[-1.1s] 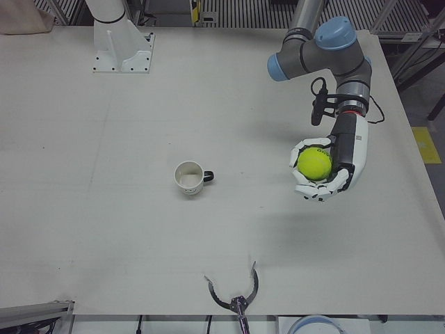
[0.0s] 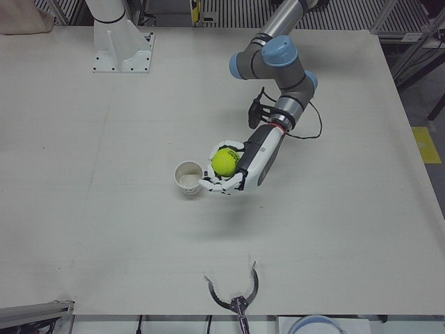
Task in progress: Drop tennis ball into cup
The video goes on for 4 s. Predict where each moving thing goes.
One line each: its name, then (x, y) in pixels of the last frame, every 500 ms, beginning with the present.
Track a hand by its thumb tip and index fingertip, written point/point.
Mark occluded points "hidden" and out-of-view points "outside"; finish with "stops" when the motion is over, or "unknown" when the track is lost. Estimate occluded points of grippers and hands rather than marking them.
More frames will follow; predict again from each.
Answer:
yellow tennis ball: (226, 162) (209, 162) (193, 161) (179, 161) (182, 164) (187, 175) (189, 179) stops
white robot hand: (210, 159)/(209, 165) (194, 157)/(190, 169) (178, 155)/(170, 173) (166, 154)/(154, 178) (166, 153)/(154, 182) (164, 148)/(155, 181) (197, 155)/(189, 184) (237, 165)/(228, 188) (268, 173)/(259, 191)

